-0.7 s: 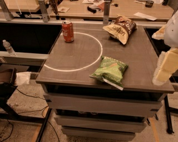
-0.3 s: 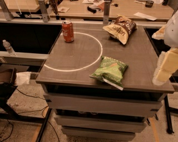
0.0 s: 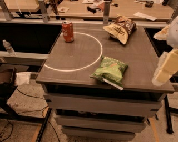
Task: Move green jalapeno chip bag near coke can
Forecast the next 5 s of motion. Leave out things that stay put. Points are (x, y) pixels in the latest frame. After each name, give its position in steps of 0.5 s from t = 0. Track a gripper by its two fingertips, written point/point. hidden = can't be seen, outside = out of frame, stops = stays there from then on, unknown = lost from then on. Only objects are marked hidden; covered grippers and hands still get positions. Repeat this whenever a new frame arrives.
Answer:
green jalapeno chip bag: (110, 72) (110, 72) (110, 72) (110, 72) (110, 72) (110, 72) (110, 72) (110, 72) (108, 71) (107, 69) (107, 68)
robot gripper: (154, 37)/(155, 83) (153, 40)/(150, 86) (146, 43)/(141, 90) (137, 48)/(130, 94) (127, 53)/(121, 99) (121, 55)/(115, 100) (116, 55)/(112, 99) (117, 54)/(111, 97) (115, 59)/(110, 91) (113, 64)/(108, 83) (112, 64)/(109, 79)

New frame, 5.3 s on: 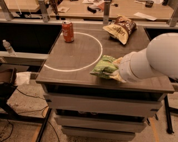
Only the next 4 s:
green jalapeno chip bag: (107, 68) (107, 67) (107, 61) (106, 55) (103, 46) (101, 41) (95, 35) (89, 32) (84, 31)
robot gripper: (112, 63)/(109, 76) (113, 62)/(109, 74) (113, 57)/(109, 67) (111, 51)/(108, 58) (108, 43)/(105, 49) (106, 38)/(102, 43) (100, 33)/(97, 37) (94, 29)/(90, 33) (89, 27)/(85, 31)

